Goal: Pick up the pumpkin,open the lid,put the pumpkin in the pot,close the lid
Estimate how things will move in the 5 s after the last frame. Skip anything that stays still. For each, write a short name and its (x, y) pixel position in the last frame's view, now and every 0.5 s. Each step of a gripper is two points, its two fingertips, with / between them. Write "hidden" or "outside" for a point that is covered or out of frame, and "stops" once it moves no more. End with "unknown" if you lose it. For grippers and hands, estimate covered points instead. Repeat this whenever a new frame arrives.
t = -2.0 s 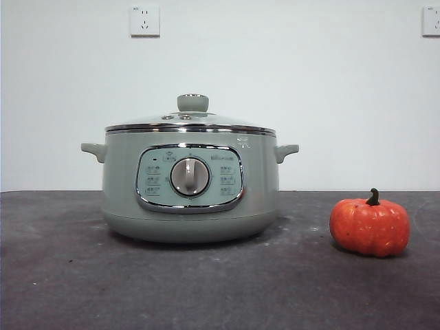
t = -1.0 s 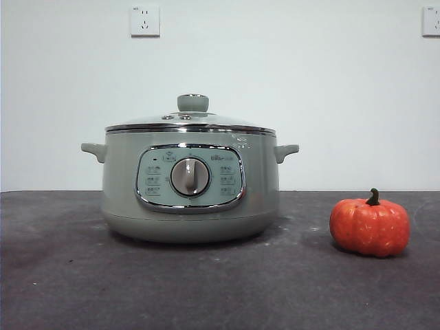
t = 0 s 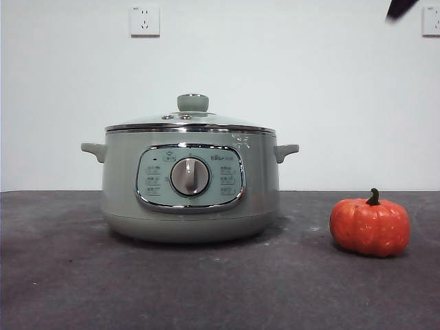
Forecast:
orange pumpkin: (370, 225) (370, 225) (368, 217) (375, 132) (397, 38) (408, 14) (409, 14) (409, 14) (400, 27) (294, 56) (217, 85)
glass pot lid with green knob: (190, 120) (190, 120) (190, 120) (190, 120) (190, 120) (190, 120) (190, 120) (191, 119) (184, 106) hidden hidden
left gripper: outside outside outside outside (168, 72)/(209, 53) (176, 96)/(218, 85) (181, 113)/(225, 108) (186, 111)/(215, 109) (179, 92)/(210, 91) outside outside
right gripper: (389, 20)/(439, 14) (349, 158)/(406, 154) (337, 213)/(395, 209) (347, 134)/(409, 134) (370, 33)/(431, 40) (384, 6)/(439, 14) (385, 6)/(439, 14) (385, 6)/(439, 14) (371, 21)/(436, 29) (268, 51)/(322, 64) (187, 108)/(234, 118)

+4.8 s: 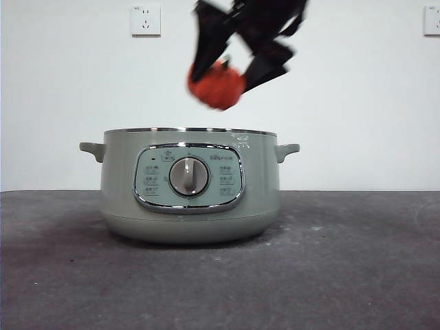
glass pot lid with green knob: hidden hidden hidden (126, 1) (161, 55) (179, 99) (185, 112) (194, 115) (194, 116) (189, 120) (189, 120)
left gripper: outside outside outside outside (159, 45)/(195, 45) (175, 85)/(206, 84) (180, 102)/(210, 101) (187, 106)/(218, 104) (187, 107)/(218, 106) (183, 110)/(213, 110) (182, 109)/(212, 109)
right gripper: (193, 81)/(241, 93) (176, 155)/(221, 160) (192, 95)/(241, 100) outside outside outside outside outside outside outside outside

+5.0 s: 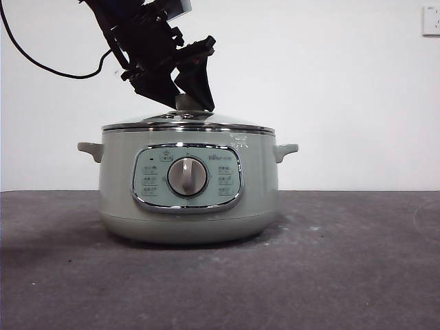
left gripper: (182, 110)/(212, 110) (173, 93)/(214, 85) outside outside outside outside outside outside outside outside outside

